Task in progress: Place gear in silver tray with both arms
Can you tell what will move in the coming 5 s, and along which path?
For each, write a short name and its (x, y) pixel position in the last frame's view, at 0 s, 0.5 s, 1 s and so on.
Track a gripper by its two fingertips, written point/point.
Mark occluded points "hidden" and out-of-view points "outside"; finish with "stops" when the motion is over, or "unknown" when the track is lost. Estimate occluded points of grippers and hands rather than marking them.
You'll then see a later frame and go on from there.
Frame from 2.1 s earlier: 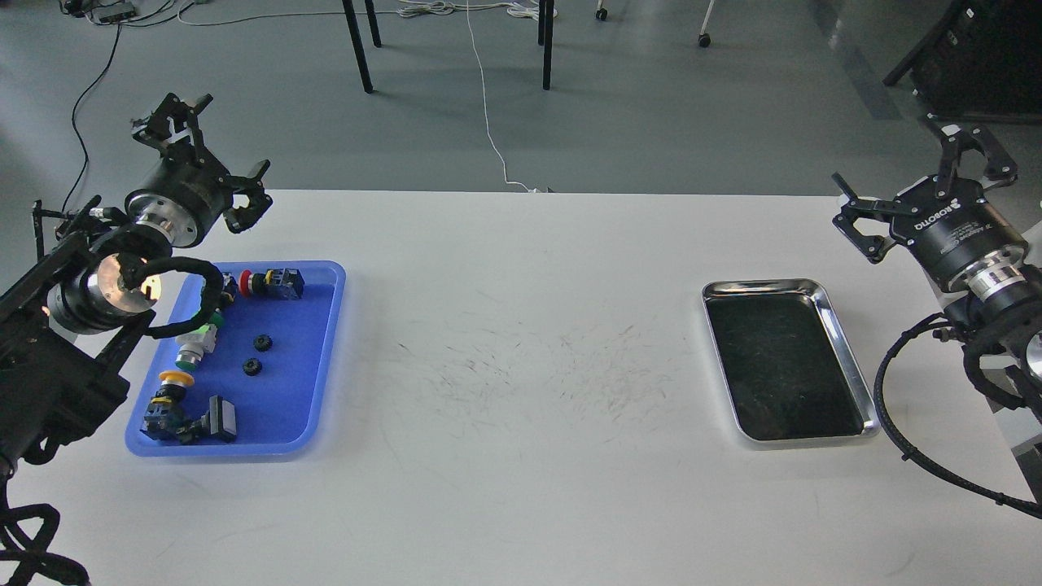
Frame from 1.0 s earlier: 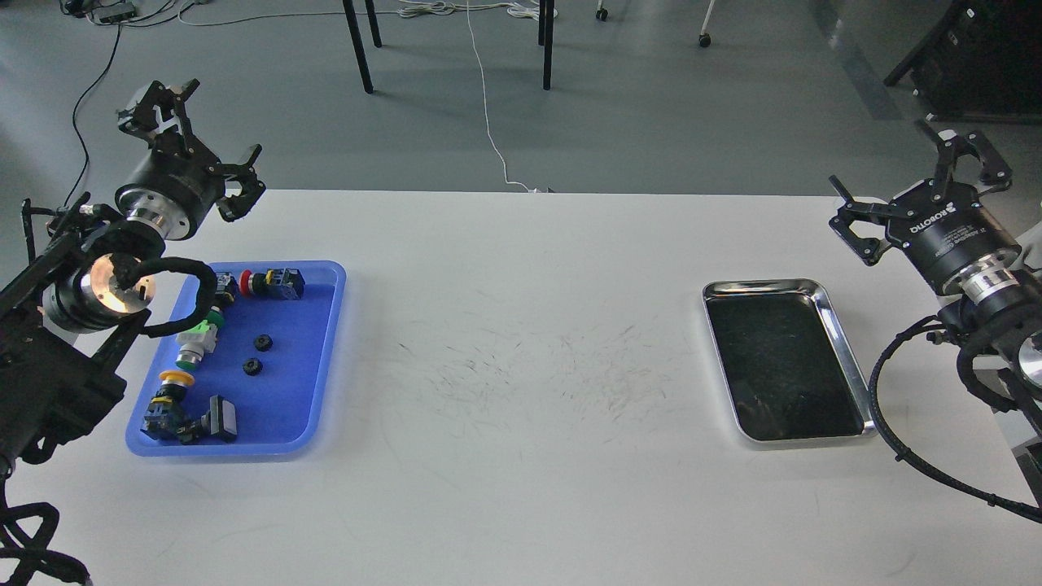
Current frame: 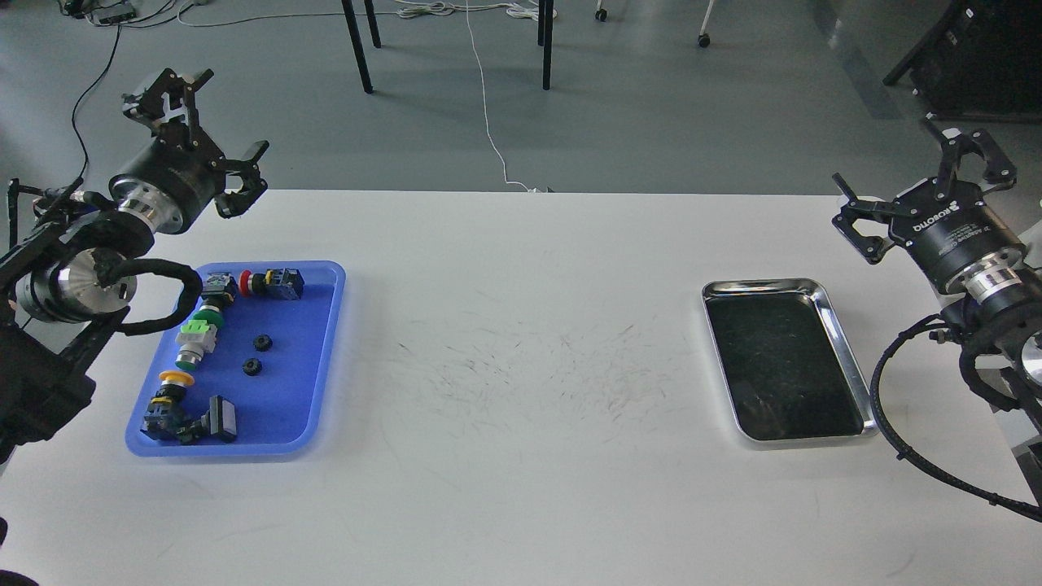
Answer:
robot's left gripper: (205, 79)/(259, 142) (197, 171)/(180, 230) (221, 304)/(156, 289) (282, 326)/(223, 310) (295, 338)/(242, 326) (291, 339)/(238, 329) (287, 347)/(247, 339) (274, 346)/(267, 344) (250, 324)/(247, 323) (374, 174)/(370, 173) (654, 295)/(650, 293)
robot's right gripper: (921, 122)/(841, 173) (914, 124)/(836, 176) (910, 119)/(831, 171) (911, 110)/(832, 163) (918, 97)/(836, 150) (914, 101)/(833, 154) (909, 104)/(829, 158) (909, 104)/(829, 158) (908, 103)/(828, 157) (911, 103)/(831, 157) (913, 134)/(840, 185)

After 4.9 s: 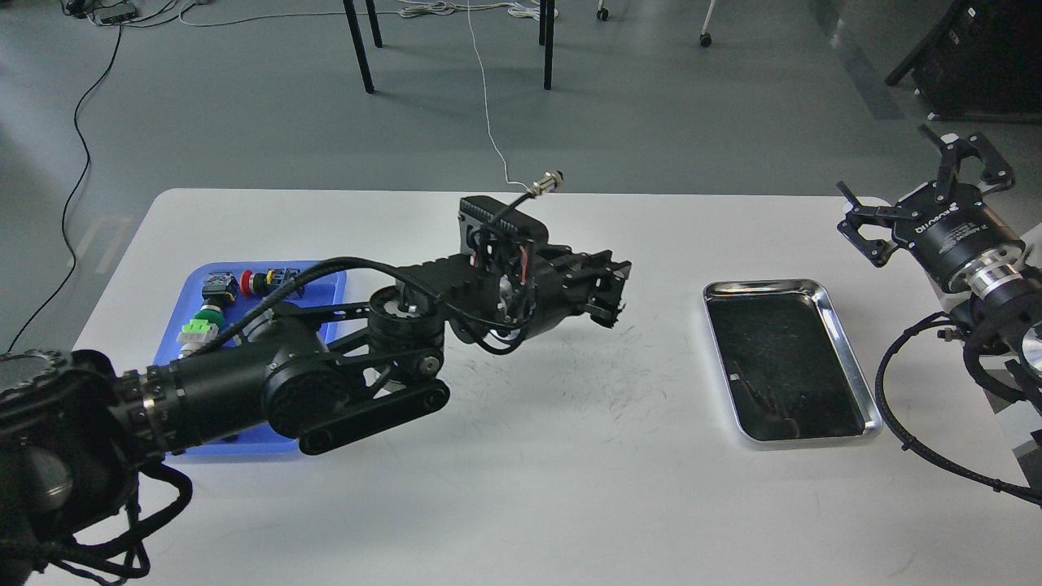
robot's left gripper: (635, 276)/(631, 274) (612, 330)/(609, 328) (617, 399)/(606, 393) (654, 385)/(597, 366) (518, 133)/(486, 180) (231, 78)/(270, 146) (229, 117)/(272, 181) (228, 102)/(273, 167) (218, 91)/(266, 157) (209, 89)/(257, 155) (206, 90)/(254, 156)
robot's right gripper: (918, 131)/(843, 182) (918, 147)/(848, 198) (912, 142)/(842, 193) (914, 136)/(843, 188) (822, 64)/(766, 139) (608, 242)/(650, 282) (605, 367)/(666, 356) (574, 400)/(635, 387) (573, 418)/(630, 399) (583, 416)/(620, 403) (608, 400)/(609, 400)

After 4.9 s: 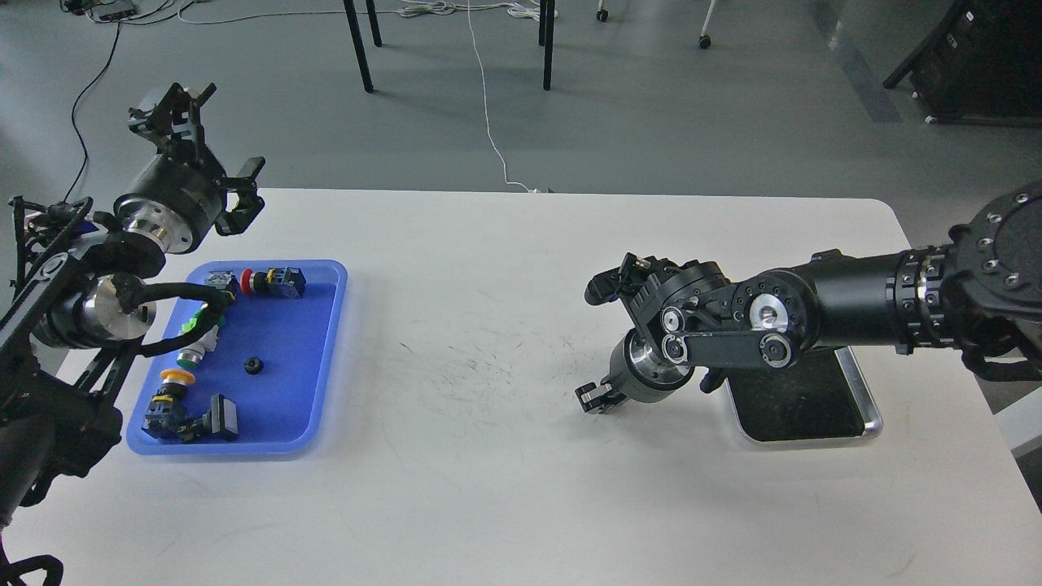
small black gear: (607, 400) hidden hidden hidden (755, 334) stops
robot's left gripper: (206, 90)/(255, 156) (205, 90)/(253, 157) (202, 90)/(251, 156) (203, 91)/(251, 157) (197, 89)/(245, 155) (163, 80)/(213, 148) (116, 85)/(169, 154) (98, 77)/(152, 147) (74, 130)/(113, 200) (238, 202)/(215, 252) (268, 310)/(208, 312)
robot's right gripper: (606, 404)/(607, 403) (621, 328)/(622, 328) (787, 284)/(788, 284) (769, 321)/(771, 321) (734, 313)/(790, 330) (724, 148)/(757, 196) outside/(733, 57) outside/(761, 65) (856, 23)/(790, 92) (922, 91)/(850, 151) (920, 99)/(847, 157)

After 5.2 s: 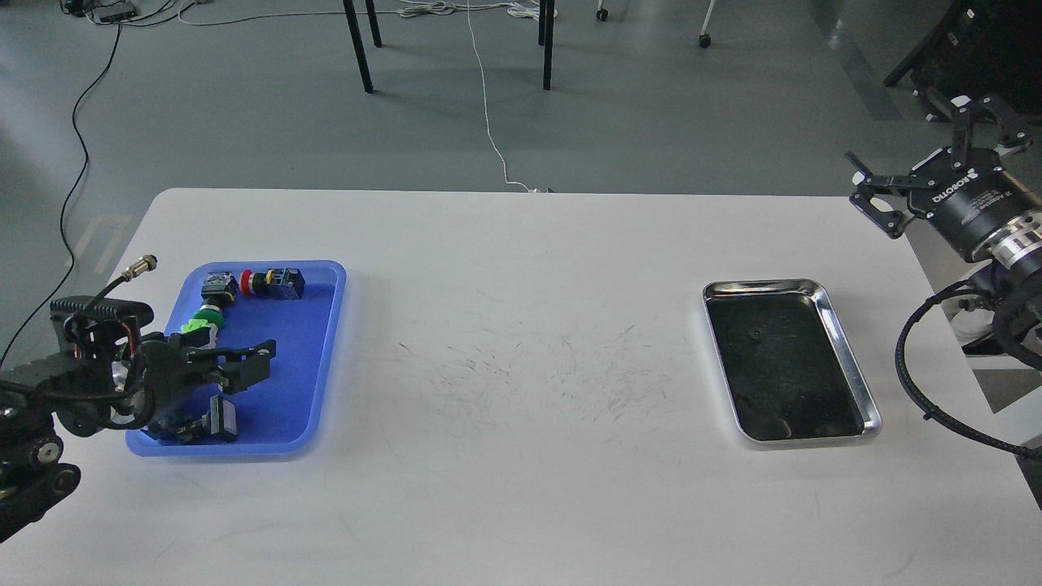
small black gear: hidden (252, 366) (252, 366) (252, 366) (252, 365) hidden hidden hidden hidden hidden (598, 403)
robot's left gripper: (272, 342)/(211, 334) (265, 362)/(206, 350) (276, 362)/(226, 350) (274, 371)/(236, 360) (257, 364)/(252, 363) (279, 302)/(275, 301) (434, 195)/(430, 193) (636, 314)/(632, 311) (616, 355)/(613, 352) (606, 377)/(602, 374) (607, 417)/(592, 405)
robot's right gripper: (927, 94)/(852, 152) (926, 89)/(850, 146) (926, 89)/(850, 147) (925, 93)/(849, 150) (924, 91)/(848, 148) (928, 88)/(852, 146) (922, 97)/(848, 155) (925, 110)/(854, 168) (927, 102)/(856, 161) (959, 89)/(884, 150) (959, 89)/(883, 150)

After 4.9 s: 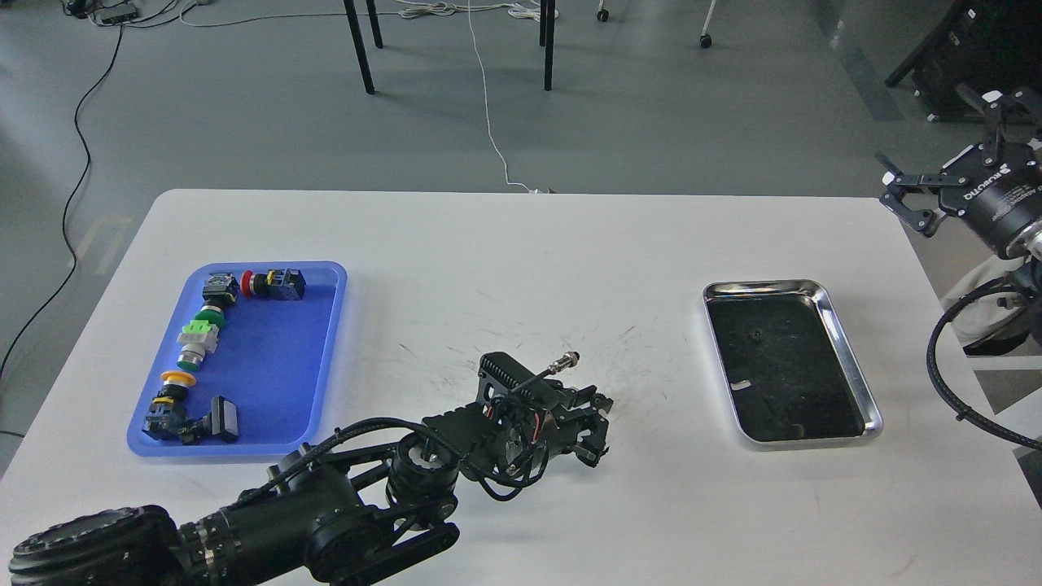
robot's left gripper: (606, 412)/(592, 401) (619, 423)/(590, 400) (672, 242)/(608, 227) (417, 72)/(403, 132) (256, 117)/(286, 182) (237, 117)/(269, 181) (209, 110)/(243, 174) (191, 100)/(227, 165) stops
robot's right gripper: (959, 89)/(883, 150) (958, 89)/(883, 150) (948, 84)/(872, 146) (800, 52)/(759, 134) (607, 272)/(658, 309) (567, 373)/(629, 370) (568, 394)/(634, 384) (583, 384)/(647, 377) (582, 393)/(644, 395) (577, 397)/(637, 402) (594, 402)/(638, 405)

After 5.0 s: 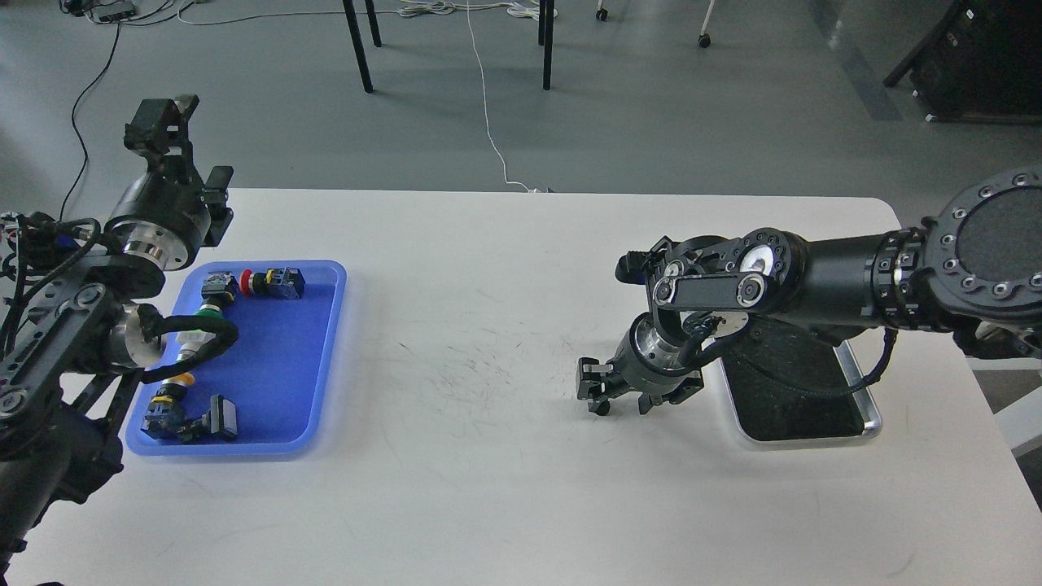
small black gear: (601, 407) (615, 407) (625, 405) (625, 383) (637, 298) hidden hidden hidden (788, 381) stops
robot's left gripper: (185, 100)/(221, 165) (186, 100)/(222, 164) (186, 100)/(222, 164) (188, 101)/(224, 165) (191, 102)/(227, 166) (198, 104)/(232, 168) (197, 104)/(232, 168) (199, 105)/(233, 169) (199, 103)/(233, 167) (198, 104)/(233, 168) (199, 106)/(244, 171)
robot's right gripper: (594, 402)/(638, 405) (606, 403)/(636, 404) (622, 402)/(623, 403) (620, 388)/(621, 388) (662, 280)/(663, 280) (794, 308)/(795, 308) (789, 365)/(791, 366) (780, 380)/(804, 381) (746, 352)/(807, 357) (702, 115)/(732, 175) (921, 38)/(855, 108)

